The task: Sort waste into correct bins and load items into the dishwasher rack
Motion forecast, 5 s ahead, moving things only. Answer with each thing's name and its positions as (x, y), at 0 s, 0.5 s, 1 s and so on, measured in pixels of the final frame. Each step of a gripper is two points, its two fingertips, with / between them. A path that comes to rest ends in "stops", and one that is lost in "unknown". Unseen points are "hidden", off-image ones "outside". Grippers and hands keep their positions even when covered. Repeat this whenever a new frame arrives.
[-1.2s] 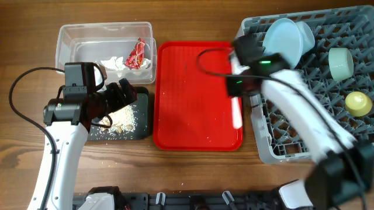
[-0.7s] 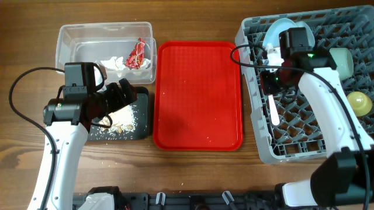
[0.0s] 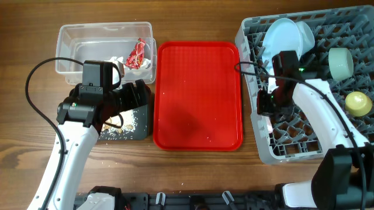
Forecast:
left gripper: (127, 85)/(141, 81) (127, 85)/(141, 81) (132, 93)/(150, 93) (105, 128)/(138, 129) (98, 133)/(134, 134) (98, 133)/(134, 134) (97, 132)/(133, 133) (96, 131)/(131, 131) (94, 130)/(129, 129) (96, 124)/(129, 122) (99, 114)/(131, 113)
right gripper: (263, 111)/(269, 110) (259, 100)/(269, 100) (257, 85)/(272, 86) (272, 116)/(298, 114) (271, 111)/(301, 113) (265, 115)/(301, 109) (261, 116)/(299, 106) (259, 114)/(295, 105) (256, 112)/(291, 104) stops

